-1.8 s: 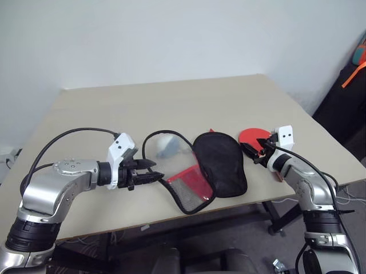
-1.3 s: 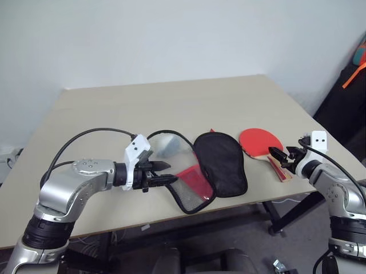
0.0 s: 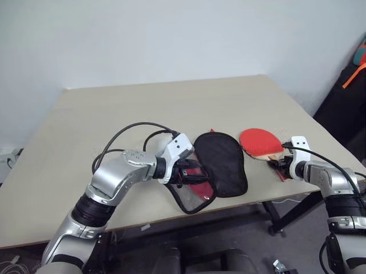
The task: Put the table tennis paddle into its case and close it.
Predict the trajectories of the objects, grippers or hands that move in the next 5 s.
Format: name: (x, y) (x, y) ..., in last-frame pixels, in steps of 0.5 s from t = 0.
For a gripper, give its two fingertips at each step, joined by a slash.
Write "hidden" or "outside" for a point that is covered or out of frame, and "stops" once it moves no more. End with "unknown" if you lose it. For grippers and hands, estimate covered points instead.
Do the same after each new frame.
red table tennis paddle: (264, 148) (246, 140) (225, 143) (218, 153) (224, 150) (222, 151) (221, 152) stops
left gripper: (210, 179)/(202, 166) (200, 165)/(193, 153) (193, 154)/(185, 142) (192, 155)/(185, 143) (193, 157)/(185, 146) (191, 157)/(184, 146) (190, 156)/(183, 145) (189, 155)/(182, 144) stops
right gripper: (267, 162)/(278, 158) (250, 157)/(260, 153) (230, 159)/(239, 156) (224, 168)/(233, 164) (228, 165)/(237, 162) (219, 167)/(232, 163) (212, 169)/(231, 163) (218, 169)/(232, 164) (224, 169)/(233, 163) (226, 171)/(234, 165) (217, 170)/(233, 164)

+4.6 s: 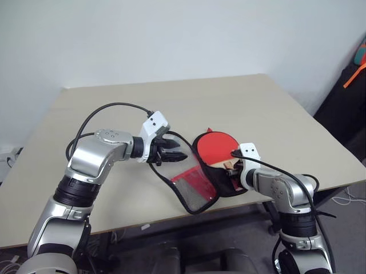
red and black paddle case: (197, 168) (197, 168) (197, 168) (197, 168) (200, 168) (213, 164) (222, 162) (222, 162) (223, 161) (224, 161) (226, 161)
blue and white plush keychain: (168, 146) (168, 146) (168, 146) (168, 146) (169, 145) (172, 145) (174, 145) stops
left gripper: (188, 156)/(180, 145) (187, 155)/(180, 144) (168, 161)/(162, 153) (150, 166)/(143, 162) (158, 173)/(153, 169) (192, 164)/(187, 160) (210, 164)/(205, 161) (209, 170)/(206, 167) (215, 166)/(212, 163) (218, 169)/(214, 166) (220, 173)/(217, 170)
right gripper: (226, 171)/(234, 165) (215, 170)/(233, 164) (220, 157)/(237, 152) (225, 144)/(241, 141) (231, 130)/(247, 130) (249, 117)/(264, 122) (257, 111)/(272, 118) (253, 114)/(268, 120) stops

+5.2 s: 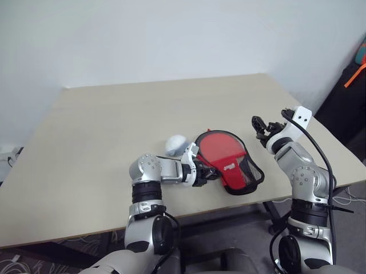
red table tennis paddle: (225, 155) (223, 166) (231, 180) (230, 182) stops
red and black paddle case: (228, 162) (225, 175) (235, 191) (234, 193) (233, 194) stops
blue and white plush keychain: (177, 146) (178, 148) (183, 161) (183, 163) (182, 163) (182, 163) (181, 163) (182, 162) (184, 162) (184, 152) (197, 132)
left gripper: (221, 175)/(218, 171) (213, 189)/(210, 186) (224, 207)/(221, 203) (226, 208)/(222, 203) (225, 200)/(220, 196) (213, 177)/(206, 171) (190, 154)/(181, 144) (191, 165)/(180, 152) (192, 170)/(184, 157) (189, 156)/(181, 147) (202, 136)/(194, 128)
right gripper: (253, 116)/(269, 123) (252, 119)/(267, 126) (250, 119)/(266, 125) (247, 122)/(263, 127) (242, 129)/(258, 131) (226, 146)/(242, 142) (215, 168)/(226, 160) (216, 168)/(222, 164) (217, 167)/(223, 163) (218, 169)/(224, 166) (218, 170)/(224, 167)

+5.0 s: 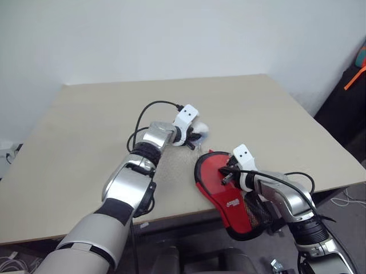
blue and white plush keychain: (197, 132) (221, 131) (239, 140) (230, 135) (228, 144) (229, 155) (229, 158) (229, 158) (231, 158) (232, 159) (232, 161)
left gripper: (202, 136)/(194, 128) (225, 134)/(217, 127) (244, 147)/(236, 136) (238, 142)/(228, 128) (225, 141)/(216, 126) (213, 141)/(205, 126) (211, 161)/(206, 144) (221, 186)/(217, 166) (234, 189)/(227, 169) stops
right gripper: (218, 170)/(224, 167) (218, 173)/(223, 170) (220, 173)/(224, 170) (217, 172)/(222, 169) (219, 169)/(228, 163) (219, 165)/(234, 156) (228, 143)/(237, 140) (226, 134)/(236, 130) (226, 144)/(238, 140) (228, 153)/(239, 150) (230, 159)/(235, 155)

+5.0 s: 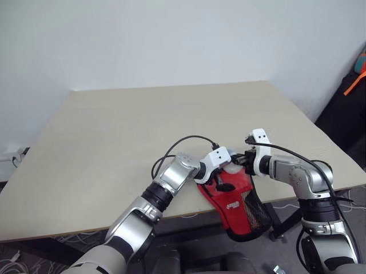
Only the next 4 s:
blue and white plush keychain: (232, 161) (240, 158) (262, 176) (284, 193) (292, 222) (293, 246) (286, 258) (283, 261) (262, 255)
left gripper: (235, 188)/(228, 169) (236, 186)/(228, 167) (238, 186)/(229, 167) (240, 187)/(231, 168) (241, 187)/(231, 168) (242, 187)/(231, 168) (240, 186)/(230, 168) (233, 184)/(224, 168) (224, 180)/(214, 164)
right gripper: (230, 159)/(235, 155) (243, 156)/(245, 151) (266, 175)/(270, 170) (289, 195)/(295, 189) (297, 226)/(302, 217) (300, 252)/(303, 242) (292, 262)/(295, 250) (288, 234)/(293, 218) (277, 209)/(283, 190)

